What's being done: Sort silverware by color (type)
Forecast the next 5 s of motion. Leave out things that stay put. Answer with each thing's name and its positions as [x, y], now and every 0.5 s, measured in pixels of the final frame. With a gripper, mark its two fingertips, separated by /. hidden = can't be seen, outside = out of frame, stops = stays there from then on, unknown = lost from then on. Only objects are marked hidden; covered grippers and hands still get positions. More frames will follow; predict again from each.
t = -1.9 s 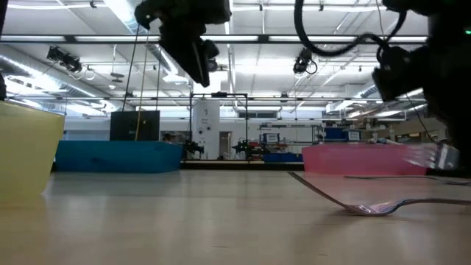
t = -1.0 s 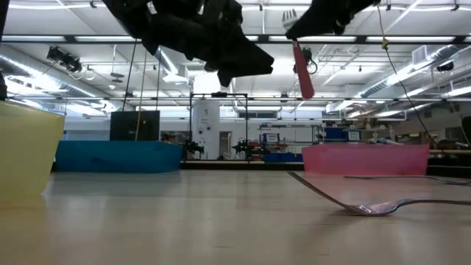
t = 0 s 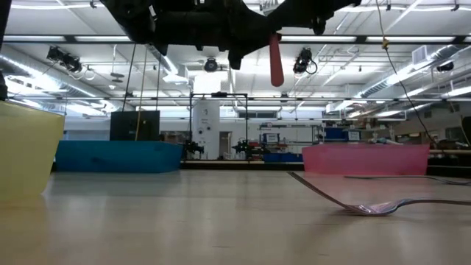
red-handled fork: [274, 44] [270, 49] [266, 54] [205, 90] [150, 122] hidden hidden hidden hidden hidden hidden
robot's left gripper: [280, 34]/[281, 24] [280, 32]/[280, 29] [273, 48]/[273, 47] [217, 82]/[217, 81] [159, 120]/[158, 121] [132, 143]/[132, 144] [130, 148]/[129, 149] [145, 138]/[143, 139] [187, 109]/[183, 109] [218, 81]/[214, 80] [239, 67]/[236, 65]
robot's right gripper: [266, 23]/[266, 23] [265, 20]/[265, 22] [265, 15]/[267, 19] [274, 19]/[278, 21] [277, 33]/[281, 35] [281, 38]/[284, 40] [285, 40]/[287, 42] [309, 61]/[309, 65] [393, 129]/[393, 129] [410, 161]/[412, 160] [417, 182]/[419, 180]

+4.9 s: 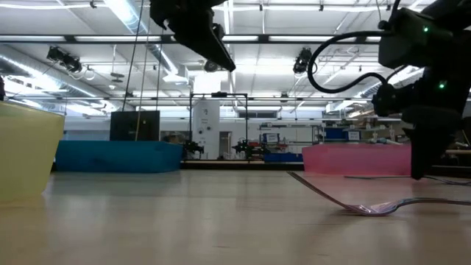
iridescent metal fork: [414, 179] [412, 179] [405, 172] [380, 134] [356, 95] [332, 57] [329, 59] [323, 70] [276, 71] [175, 53] [7, 26]
robot's left gripper: [232, 68]/[229, 66] [257, 87]/[256, 86] [270, 96]/[271, 95] [278, 87]/[279, 86] [290, 65]/[295, 59] [295, 43]/[301, 34] [298, 35]/[299, 34] [300, 34]/[300, 34] [279, 44]/[279, 44] [187, 6]/[187, 6] outside
robot's right gripper: [416, 179]/[418, 178] [418, 184]/[418, 184] [405, 174]/[405, 174] [378, 128]/[378, 128] [347, 74]/[347, 74] [325, 56]/[326, 56] [320, 54]/[320, 54] [315, 55]/[316, 56] [313, 49]/[315, 51] [315, 52]/[317, 54] [315, 57]/[317, 58]

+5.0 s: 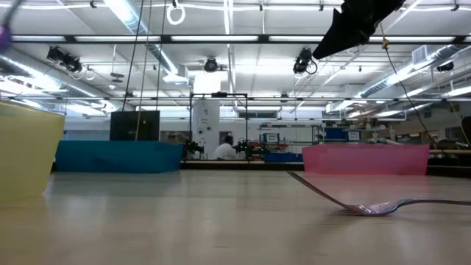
iridescent metal fork: [401, 203] [401, 203] [401, 203] [401, 203] [401, 203] [401, 203] [401, 203] [401, 203] [401, 203] [381, 197] [338, 155]
robot's left gripper: outside outside outside outside outside [5, 23]/outside [96, 33]/[80, 17] [125, 44]/[115, 31] [124, 44]/[113, 31] [128, 40]/[117, 27] [128, 39]/[118, 26]
robot's right gripper: [315, 57]/[317, 58] [319, 64]/[321, 65] [320, 65]/[322, 66] [320, 64]/[322, 67] [326, 62]/[328, 68] [349, 86]/[347, 95] [413, 143]/[402, 152] [443, 169]/[425, 176] [447, 209]/[428, 210] [387, 218]/[382, 216] [348, 193]/[348, 193]

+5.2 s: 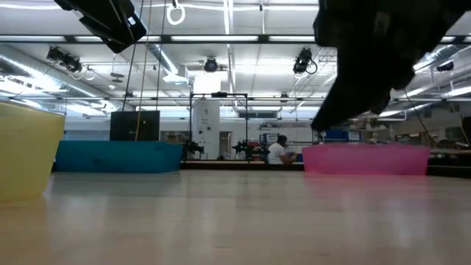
iridescent metal fork: [318, 130] [294, 35] [287, 30] [280, 31] [253, 39] [213, 48] hidden hidden hidden hidden hidden
robot's left gripper: [129, 40]/[118, 27] [173, 34]/[164, 16] [246, 16]/outside [254, 17]/[259, 3] [257, 7]/[257, 6] [229, 4]/[229, 3] outside outside outside outside outside
robot's right gripper: [317, 134]/[317, 135] [274, 28]/[274, 29] [263, 12]/[264, 13] [261, 16]/[261, 17] [256, 19]/[257, 20] outside outside outside outside outside outside

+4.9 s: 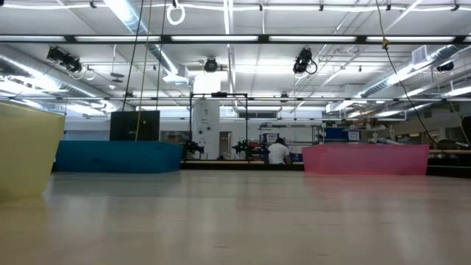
robot's left gripper: outside outside outside outside outside outside [51, 84]/[28, 72] [104, 68]/[93, 57] [119, 63]/[112, 52] [124, 62]/[119, 52] [123, 52]/[118, 41]
robot's right gripper: outside outside outside outside/[446, 21] outside/[454, 44] outside/[455, 37] outside outside outside outside outside

